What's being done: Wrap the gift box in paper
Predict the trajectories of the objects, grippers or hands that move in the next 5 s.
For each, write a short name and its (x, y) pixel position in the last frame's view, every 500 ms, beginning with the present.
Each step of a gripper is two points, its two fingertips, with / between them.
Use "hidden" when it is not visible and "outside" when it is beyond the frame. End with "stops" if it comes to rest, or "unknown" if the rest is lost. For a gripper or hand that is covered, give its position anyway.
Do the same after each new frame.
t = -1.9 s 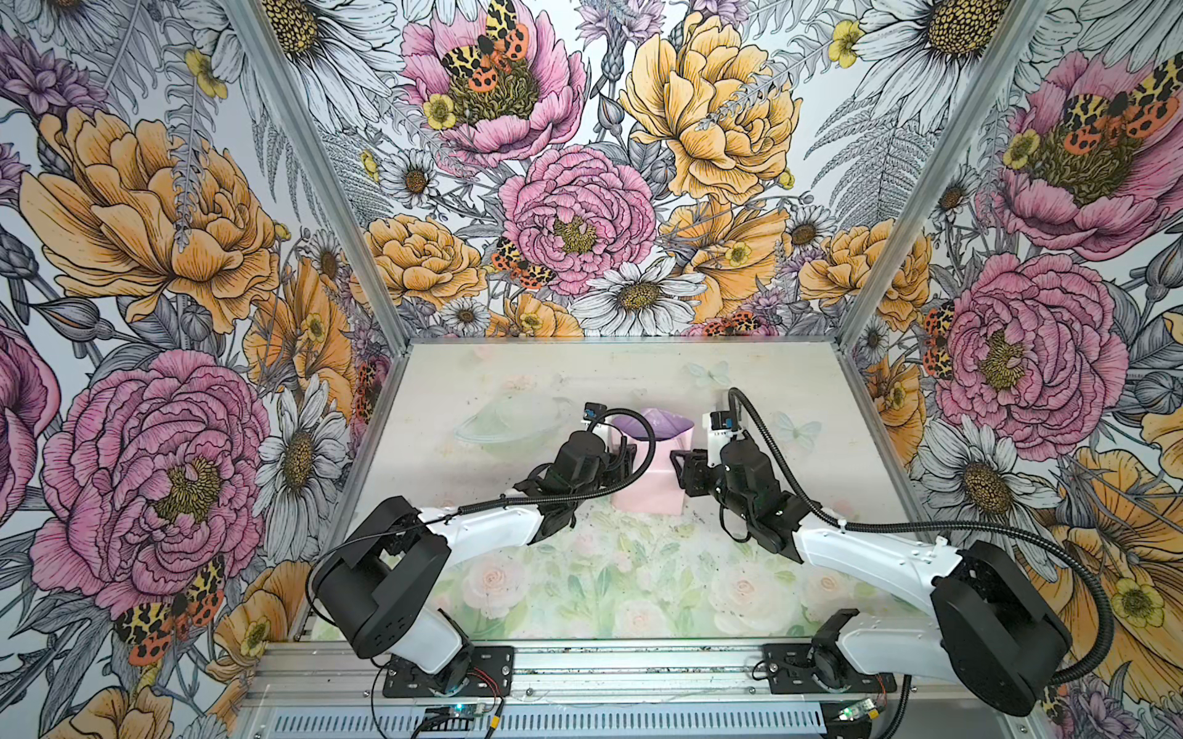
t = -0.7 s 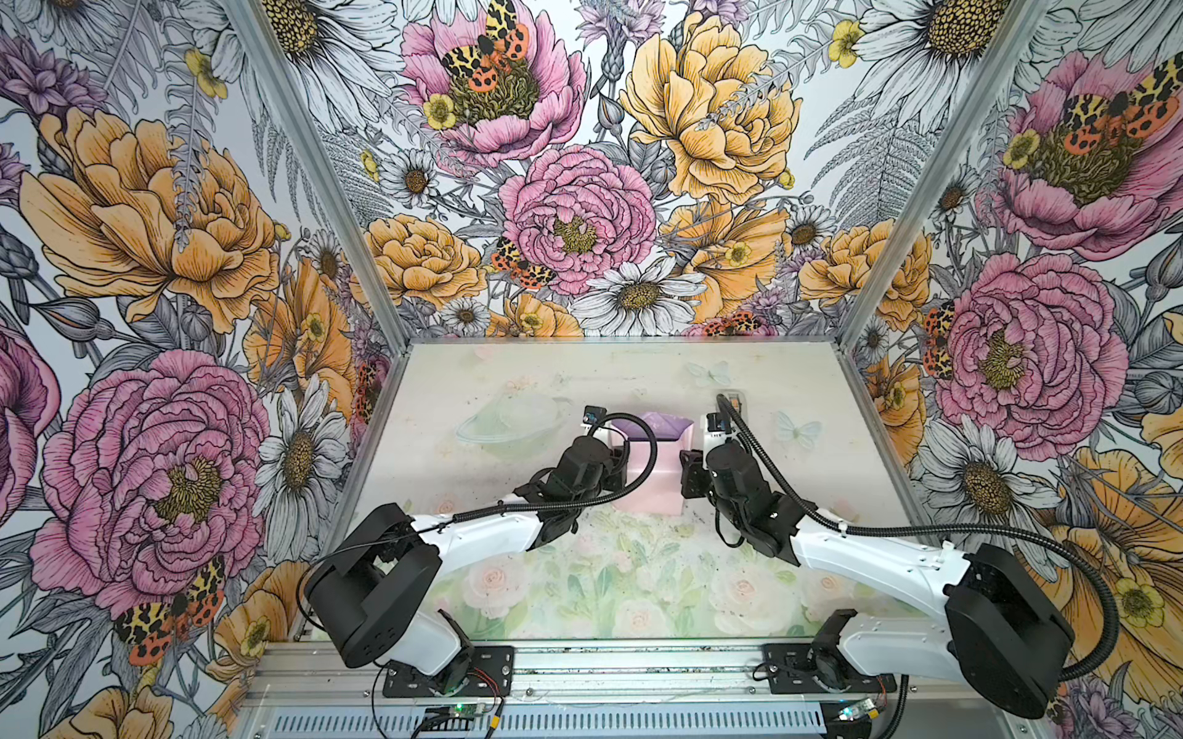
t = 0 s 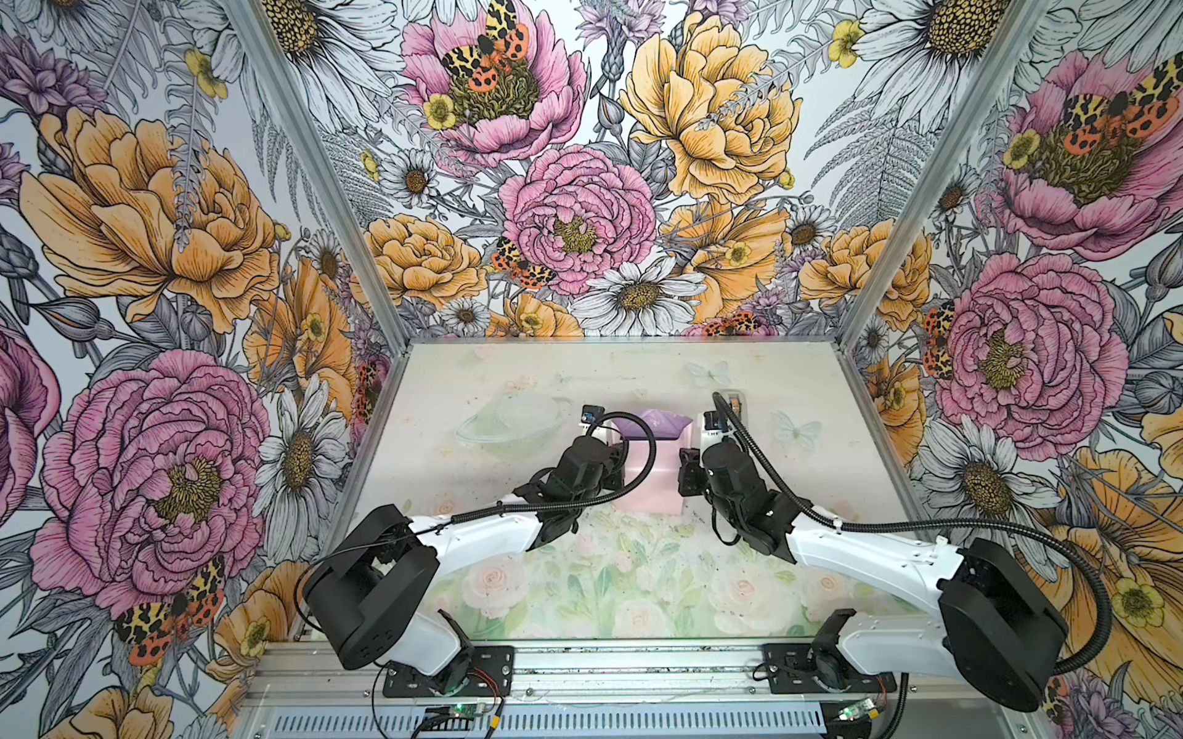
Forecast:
robot's left gripper: (608, 445)/(622, 447) (612, 445)/(622, 446) (609, 444)/(621, 445) (610, 444)/(618, 444) (612, 444)/(620, 445) (611, 445)/(619, 446) (612, 445)/(620, 445) (612, 445)/(620, 445) (609, 444)/(622, 446) (599, 431)/(636, 437) (616, 376)/(648, 402)
robot's right gripper: (681, 452)/(687, 452) (682, 453)/(689, 453) (683, 453)/(685, 453) (678, 450)/(694, 449) (707, 440)/(724, 441) (687, 444)/(704, 445) (683, 446)/(702, 446) (680, 440)/(699, 440) (669, 448)/(688, 446) (663, 448)/(680, 447) (661, 448)/(678, 447)

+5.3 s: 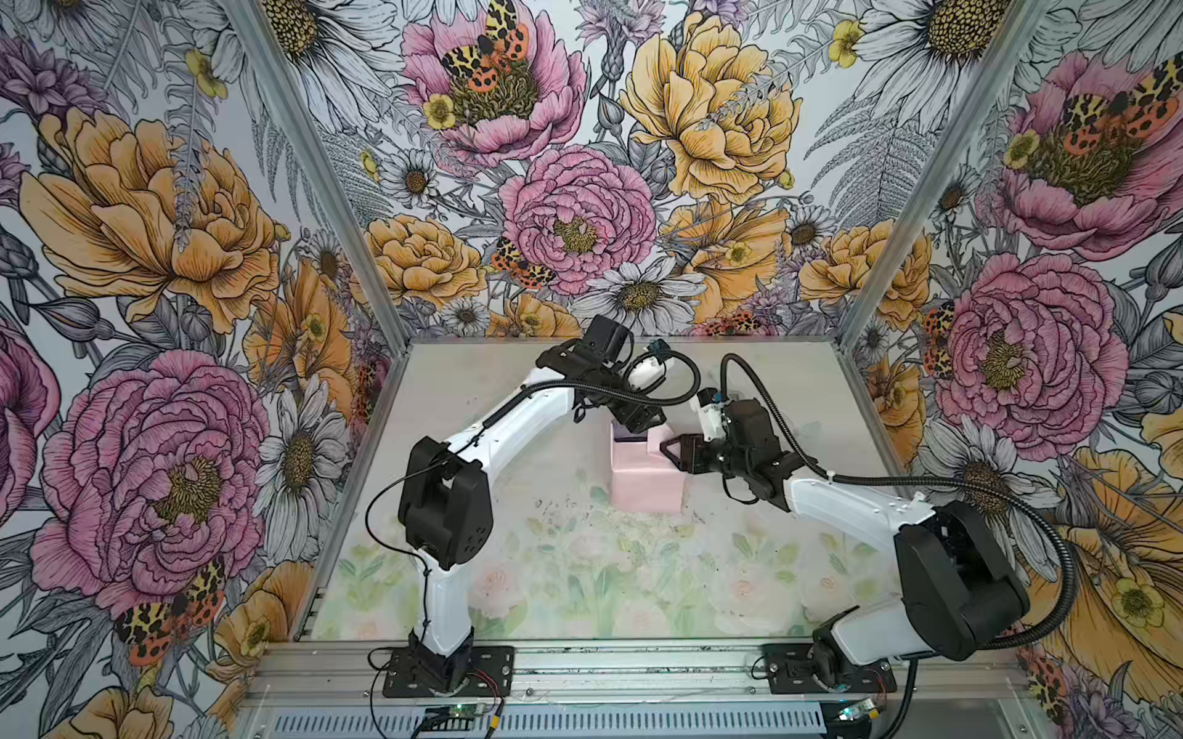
robot's left gripper: (641, 393)/(664, 421) (658, 416)/(670, 439) (660, 424)/(665, 436) (660, 424)/(663, 432) (658, 423)/(663, 433) (655, 423)/(659, 431) (655, 421)/(661, 435) (614, 370)/(635, 392) (556, 409)/(584, 422) (588, 426)/(612, 438) (605, 430)/(628, 444)

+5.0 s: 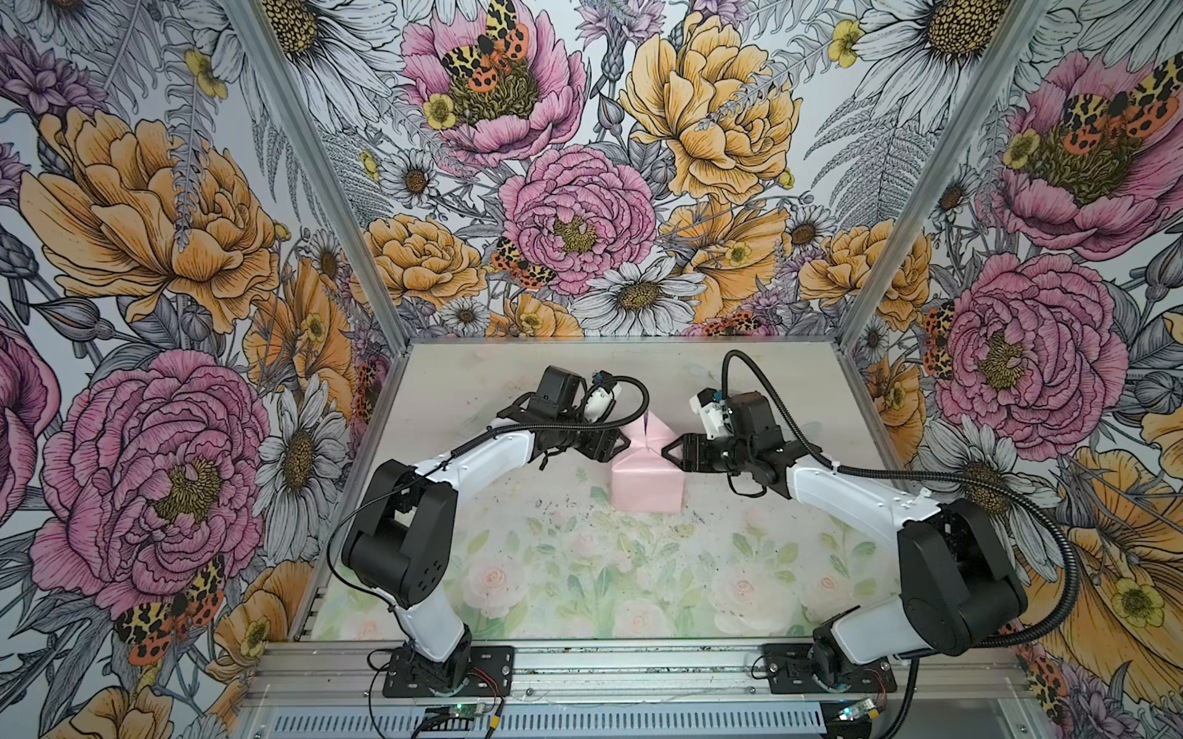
robot's left gripper: (605, 430)/(628, 444) (610, 429)/(630, 444) (620, 428)/(636, 442) (632, 428)/(645, 443) (642, 425)/(651, 439) (650, 430)/(653, 437) (650, 432)/(651, 436) (646, 432)/(647, 435) (642, 432)/(642, 432) (640, 433)/(641, 433) (628, 433)/(628, 433)
robot's right gripper: (663, 453)/(681, 454) (660, 454)/(680, 455) (658, 456)/(678, 455) (657, 455)/(678, 455) (657, 455)/(678, 455) (658, 455)/(678, 454) (684, 472)/(701, 471) (675, 516)/(688, 519) (664, 507)/(676, 511) (660, 500)/(672, 503) (667, 482)/(680, 487)

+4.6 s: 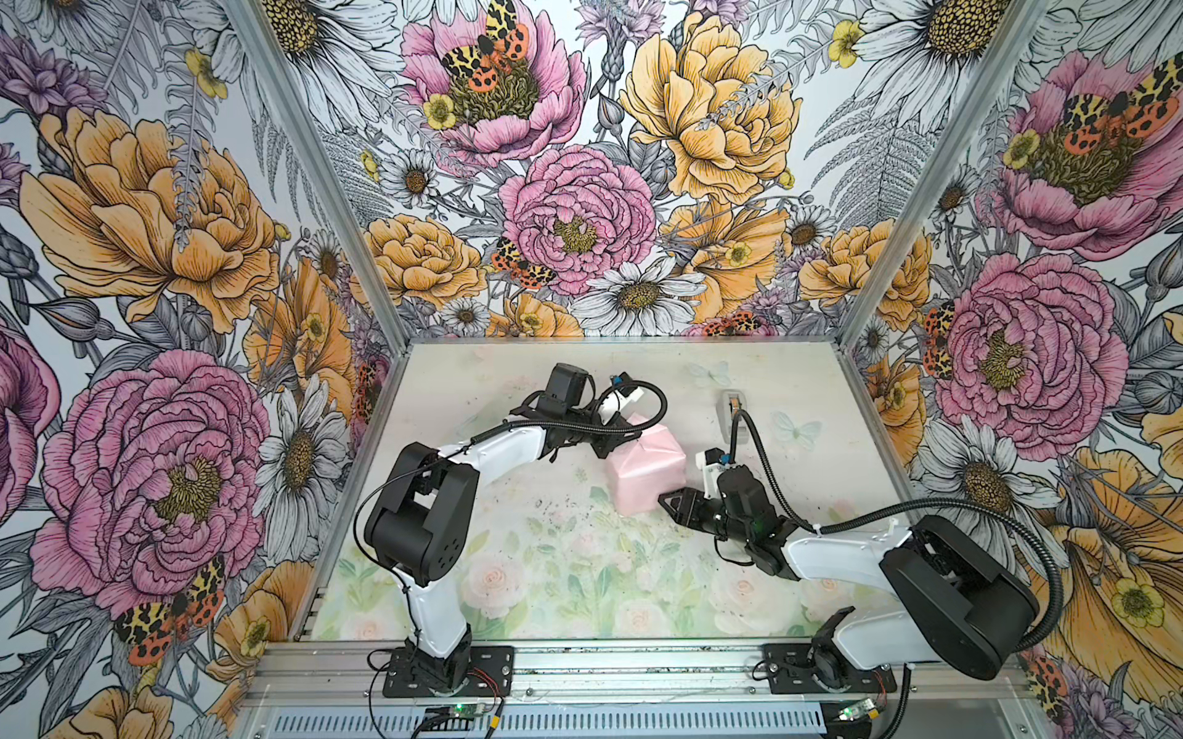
robot's right gripper: (661, 497)/(672, 501) (669, 477)/(684, 482) (657, 443)/(678, 440) (660, 447)/(669, 445) (654, 447)/(660, 446) (674, 458)/(689, 459) (666, 484)/(680, 490) (663, 478)/(675, 485) (664, 481)/(673, 486) (674, 439)/(681, 441) (654, 449)/(657, 450)

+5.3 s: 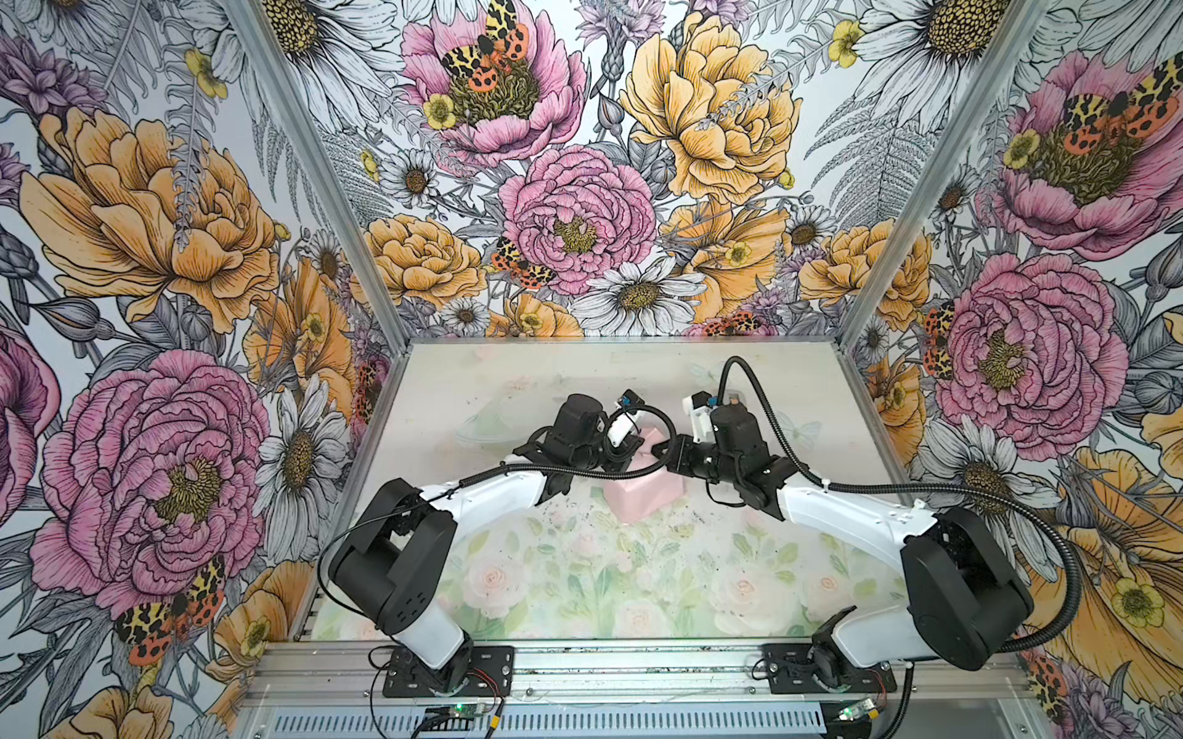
robot's left gripper: (641, 439)/(643, 442) (642, 443)/(648, 449) (640, 456)/(651, 468) (639, 457)/(651, 471) (632, 455)/(650, 476) (608, 431)/(634, 447) (612, 442)/(637, 457) (611, 444)/(636, 458) (606, 431)/(632, 442) (619, 445)/(644, 458) (616, 446)/(642, 460)
robot's right gripper: (652, 450)/(655, 451) (652, 449)/(654, 450) (649, 447)/(657, 449) (660, 430)/(685, 432) (651, 449)/(674, 446) (652, 449)/(673, 446) (658, 442)/(687, 442) (651, 454)/(677, 453) (653, 453)/(675, 452) (652, 456)/(678, 454) (676, 465)/(699, 473)

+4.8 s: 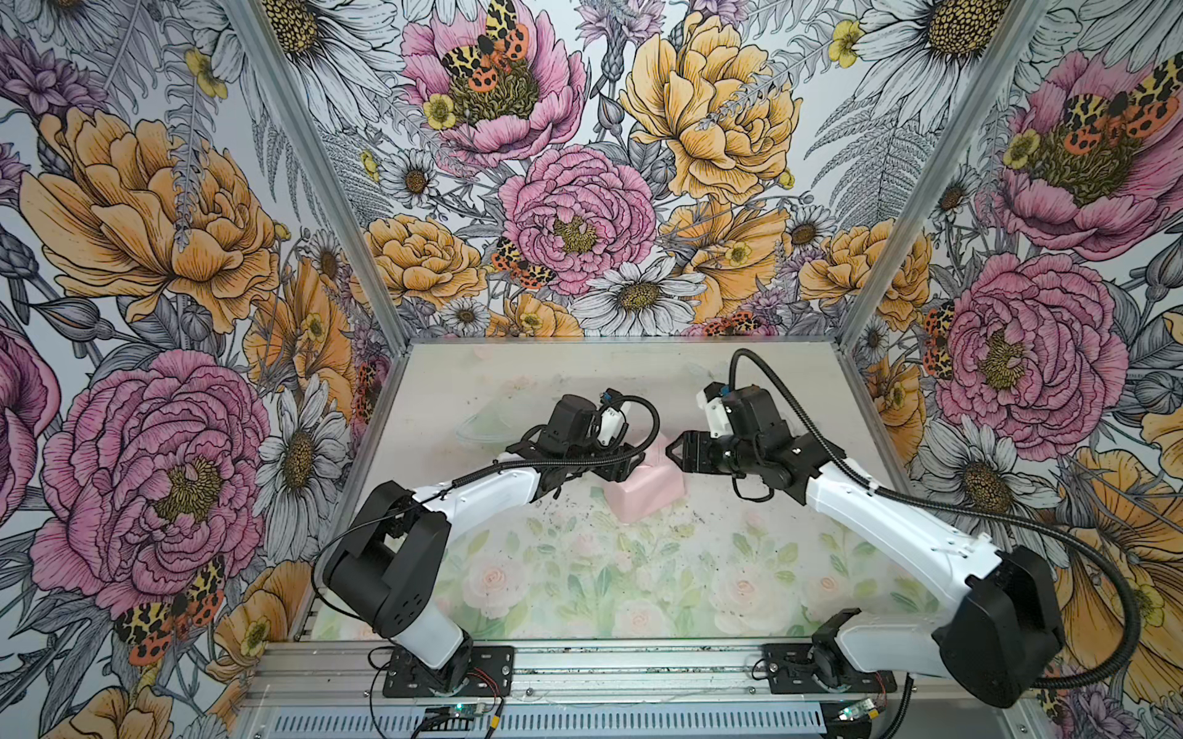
robot's left gripper: (618, 445)/(643, 458) (616, 447)/(641, 460) (613, 451)/(638, 462) (614, 451)/(639, 461) (614, 451)/(639, 462) (614, 450)/(640, 461) (609, 436)/(636, 441) (617, 447)/(639, 451) (621, 453)/(640, 456) (620, 452)/(640, 455) (610, 436)/(634, 432)
robot's right gripper: (667, 451)/(693, 453) (664, 489)/(680, 499) (659, 478)/(668, 484) (667, 446)/(686, 458) (651, 452)/(672, 464) (654, 457)/(666, 465) (655, 456)/(665, 462) (657, 456)/(666, 462) (655, 457)/(674, 466) (653, 455)/(668, 462) (654, 456)/(665, 461)

